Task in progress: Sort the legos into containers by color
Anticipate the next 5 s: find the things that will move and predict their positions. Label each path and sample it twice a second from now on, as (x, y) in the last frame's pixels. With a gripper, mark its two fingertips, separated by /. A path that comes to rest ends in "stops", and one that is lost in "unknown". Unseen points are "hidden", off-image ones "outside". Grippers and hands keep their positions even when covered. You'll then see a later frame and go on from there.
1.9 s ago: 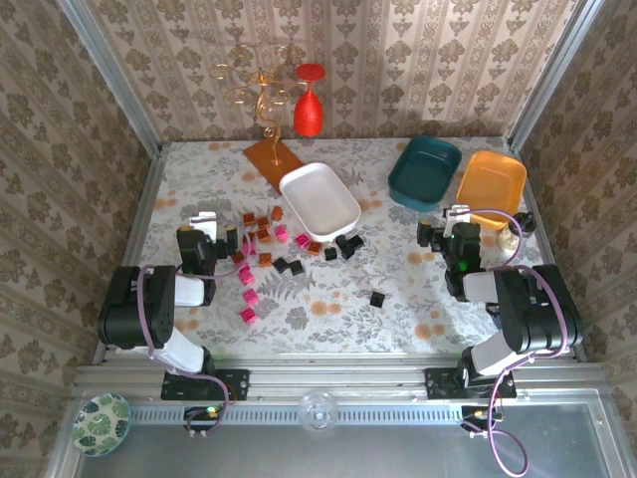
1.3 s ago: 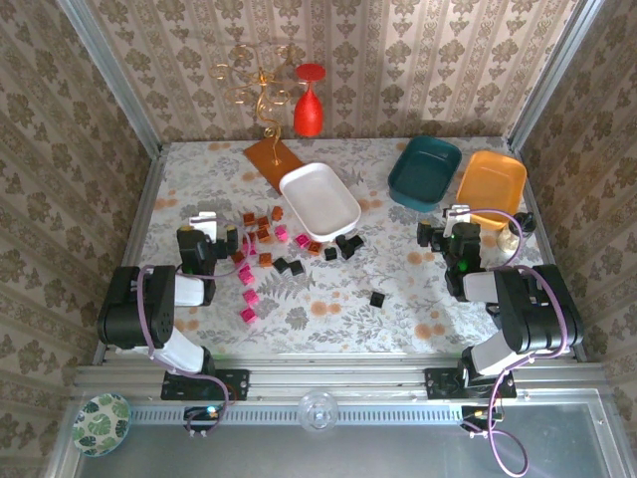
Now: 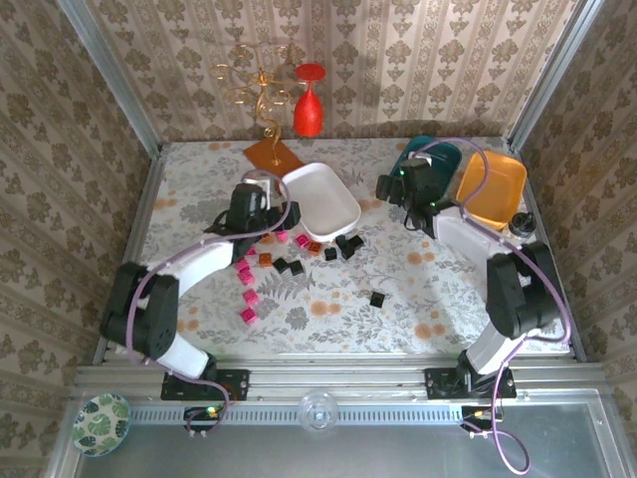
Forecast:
white container: (320, 201) (334, 196) (358, 182) (358, 182) (357, 182) (354, 182) (344, 183) (342, 183) (337, 183) stops
teal container: (424, 173) (424, 173) (424, 173) (424, 183) (422, 196) (417, 193) (406, 185) (404, 183) (395, 181) stops
orange container: (491, 189) (491, 189) (491, 189) (491, 189) (491, 189) (491, 189) (491, 189) (491, 189) (458, 187) stops
robot's left gripper: (267, 209)/(294, 208) (307, 205)/(322, 205) (320, 170)/(337, 171) (286, 200)/(310, 202) (275, 223)/(299, 223) (271, 225)/(297, 226) (268, 231)/(294, 232) (266, 234)/(292, 235) (266, 236)/(291, 237) (260, 246)/(286, 248) (230, 271)/(259, 267)
robot's right gripper: (387, 183)/(418, 188) (397, 198)/(427, 206) (394, 172)/(421, 182) (379, 174)/(401, 185) (380, 191)/(402, 201) (371, 164)/(394, 175) (405, 160)/(436, 171) (444, 166)/(471, 182) (406, 174)/(430, 186) (405, 176)/(439, 179) (349, 252)/(382, 242)

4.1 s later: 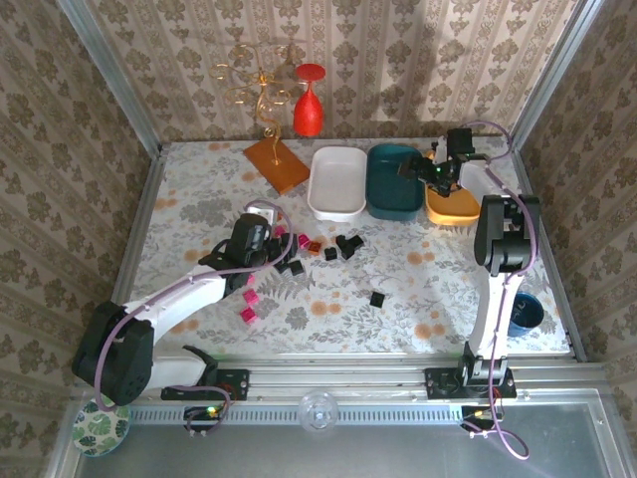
pink lego brick: (248, 315) (248, 315) (248, 315) hidden hidden hidden hidden hidden hidden (345, 169) (345, 169)
robot's left gripper: (266, 236)/(291, 238) (257, 247)/(284, 248) (232, 278)/(262, 276) (232, 319)/(257, 315) (239, 315)/(257, 313) (252, 303)/(266, 302) (252, 306)/(263, 305) (285, 243)/(296, 243) (322, 174)/(332, 174) (321, 162)/(342, 166) (252, 246)/(279, 249)
robot's right gripper: (403, 174)/(427, 186) (396, 182)/(431, 183) (347, 252)/(380, 241) (347, 261)/(379, 251) (346, 258)/(377, 248) (345, 258)/(376, 248) (345, 260)/(376, 250) (342, 260)/(371, 247) (350, 233)/(383, 222) (357, 239)/(390, 228) (344, 249)/(374, 233)

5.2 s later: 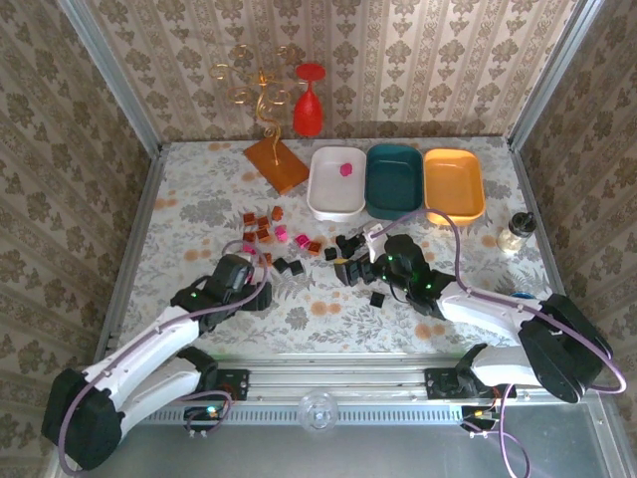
robot's left gripper: (235, 289)/(264, 289) (242, 290)/(269, 290) (258, 292)/(277, 294) (265, 289)/(276, 291) (305, 209)/(315, 210) (327, 168)/(337, 170) (308, 175)/(330, 181) (232, 263)/(260, 262) (235, 279)/(260, 276) (242, 275)/(257, 273) (262, 262)/(272, 262)
robot's right gripper: (338, 260)/(365, 242) (336, 261)/(363, 243) (336, 259)/(364, 241) (337, 258)/(365, 240) (356, 247)/(389, 232) (355, 242)/(388, 227) (356, 242)/(389, 228) (348, 252)/(379, 234) (332, 266)/(358, 242) stops

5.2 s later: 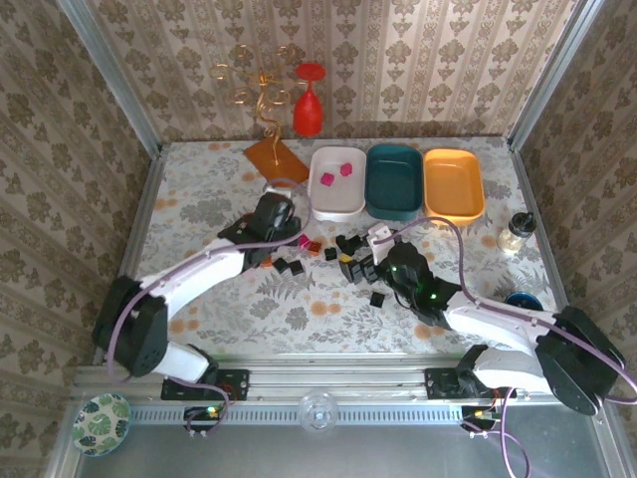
black lego brick: (377, 299) (377, 299) (377, 299) (377, 299) (377, 299) hidden hidden hidden hidden (382, 170) (382, 170)
robot's left gripper: (284, 224)/(294, 224) (336, 172)/(349, 175) (292, 197)/(318, 202) (245, 253)/(278, 257) (281, 252)/(307, 258) (302, 256)/(326, 270) (295, 256)/(322, 269) (291, 251)/(319, 263) (287, 235)/(317, 244) (285, 245)/(313, 253) (286, 244)/(313, 252)
robot's right gripper: (345, 254)/(376, 235) (368, 239)/(405, 228) (362, 241)/(397, 230) (350, 244)/(385, 234) (366, 282)/(401, 279) (371, 299)/(395, 298) (374, 294)/(388, 295) (384, 229)/(396, 233) (383, 165)/(399, 173) (354, 212)/(378, 211) (334, 235)/(354, 228)

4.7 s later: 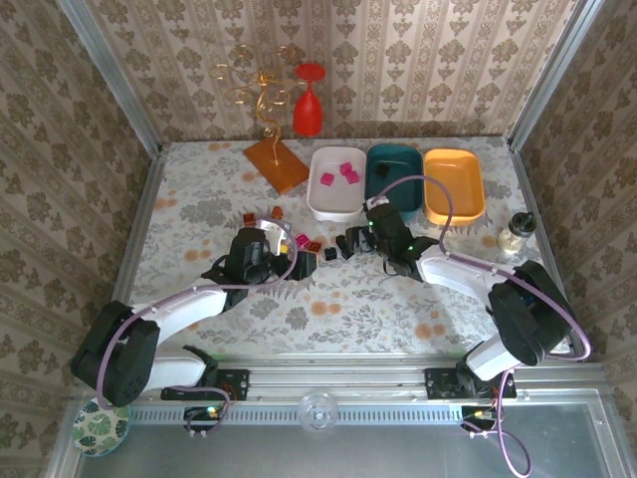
black lego brick: (341, 241) hidden hidden hidden hidden hidden hidden hidden hidden (395, 181) hidden
robot's right gripper: (353, 232)/(377, 229) (330, 233)/(349, 226) (332, 234)/(347, 228) (338, 239)/(351, 234) (339, 239)/(349, 235) (353, 216)/(360, 214) (397, 166)/(405, 168) (382, 180)/(405, 183) (345, 262)/(367, 253) (335, 258)/(354, 249) (341, 254)/(351, 248)

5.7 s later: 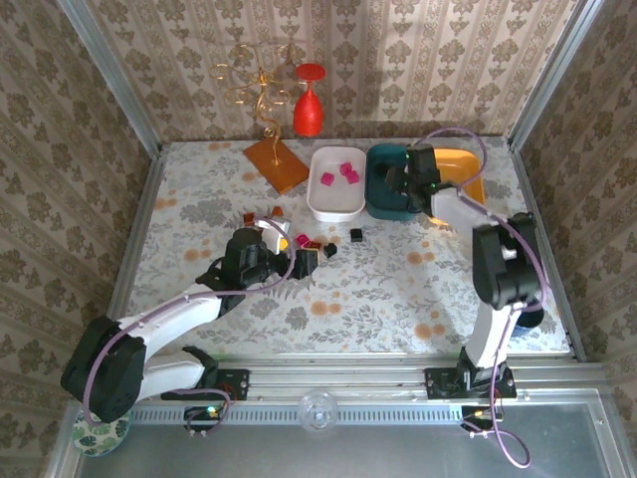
black lego brick: (356, 235) (356, 235) hidden hidden hidden hidden hidden (386, 183) stops
robot's left gripper: (289, 241)/(316, 251) (285, 242)/(314, 251) (268, 241)/(298, 245) (268, 241)/(298, 245) (276, 240)/(305, 245) (308, 245)/(334, 262) (302, 247)/(330, 264) (248, 240)/(281, 240) (224, 260)/(251, 254) (232, 268)/(253, 263) (236, 261)/(248, 258)
robot's right gripper: (393, 176)/(403, 178) (382, 173)/(403, 178) (346, 246)/(371, 239) (345, 236)/(365, 232) (360, 234)/(370, 233) (396, 177)/(406, 180) (379, 175)/(402, 180) (328, 241)/(353, 234) (334, 252)/(359, 243) stops

